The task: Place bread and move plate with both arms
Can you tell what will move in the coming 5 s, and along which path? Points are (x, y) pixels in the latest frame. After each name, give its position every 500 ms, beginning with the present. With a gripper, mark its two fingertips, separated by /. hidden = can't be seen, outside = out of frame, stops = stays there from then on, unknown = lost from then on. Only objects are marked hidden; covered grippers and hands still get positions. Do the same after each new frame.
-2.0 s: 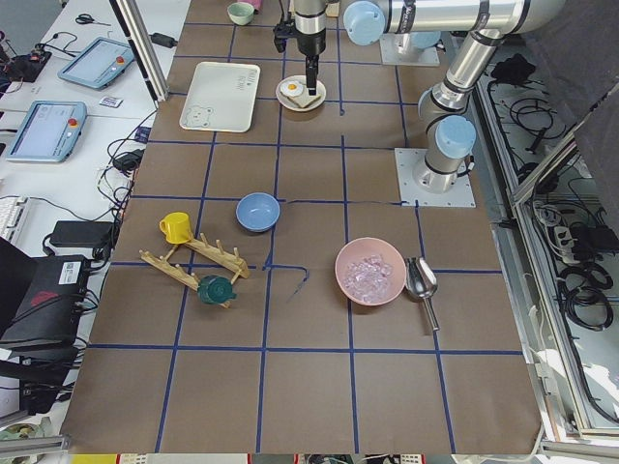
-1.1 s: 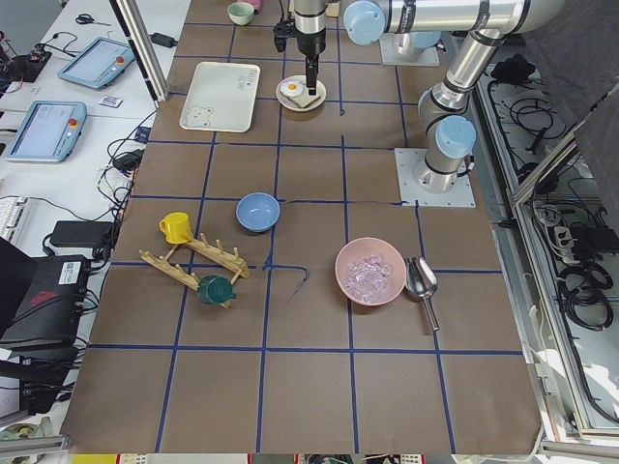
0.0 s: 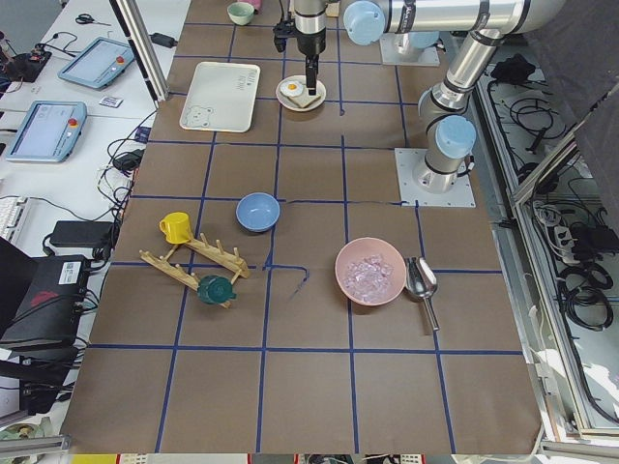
robot's right gripper: outside outside outside outside outside outside outside outside outside (305, 3)/outside (308, 5)/outside

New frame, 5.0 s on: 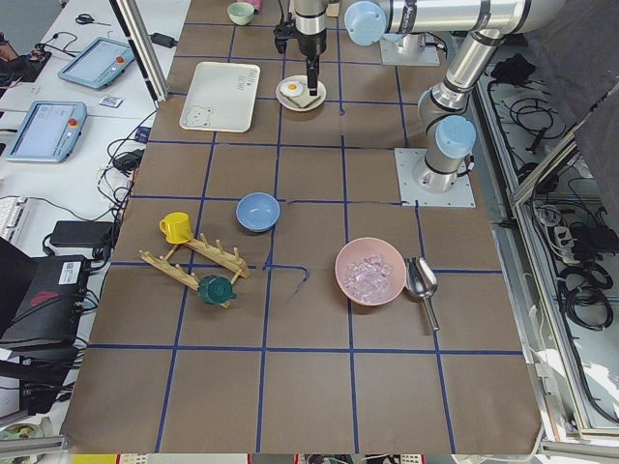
plain bread slice: hidden hidden hidden hidden hidden hidden hidden hidden (283, 21) (292, 51) (296, 67)
robot's right gripper: (308, 5)/outside (311, 4)/outside (313, 1)/outside outside outside outside outside outside (286, 15)/(286, 14) (296, 45)/(296, 44) (300, 62)/(300, 61)

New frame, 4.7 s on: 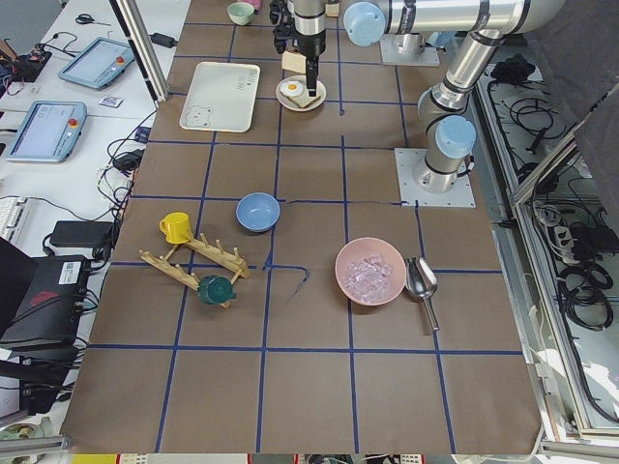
plain bread slice: (295, 63) (296, 69) (297, 75) (297, 82) (297, 90) stops
robot's left gripper: (313, 97)/(314, 77) (313, 97)/(314, 77) (313, 97)/(314, 76) (312, 97)/(313, 77) (312, 98)/(313, 78) (309, 101)/(310, 80) (297, 103)/(299, 83) (287, 100)/(290, 80) (291, 107)/(294, 89) (297, 113)/(299, 100) (299, 116)/(300, 105)
robot's right gripper: (298, 51)/(298, 51) (299, 65)/(299, 65) (298, 67)/(298, 67) (298, 75)/(298, 74) (294, 79)/(296, 77) (278, 61)/(283, 47) (274, 16)/(275, 2) outside stops

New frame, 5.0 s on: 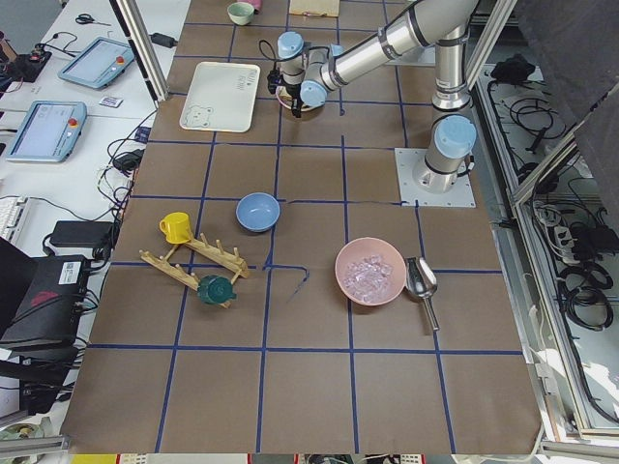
plain bread slice: (299, 91) (299, 91) (298, 90) (295, 88) (285, 81) (264, 80) (244, 81) (228, 83) (226, 85) stops
round cream plate: (301, 94) (301, 94) (300, 93) (297, 91) (288, 84) (267, 83) (247, 85) (230, 86) (228, 89) stops
robot's left gripper: (299, 116)/(300, 105) (300, 115)/(301, 104) (301, 111)/(301, 110) (298, 108)/(298, 107) (290, 99)/(290, 98) (274, 98)/(273, 97) (249, 98)/(249, 97) (233, 102)/(233, 101) (229, 105)/(229, 104) (230, 107)/(229, 104) (229, 107)/(226, 89)

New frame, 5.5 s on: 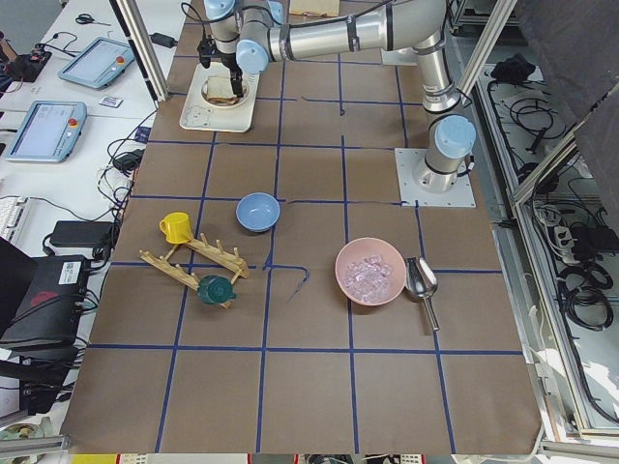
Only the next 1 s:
robot's left gripper: (240, 97)/(239, 76) (265, 88)/(266, 69) (289, 82)/(289, 62)

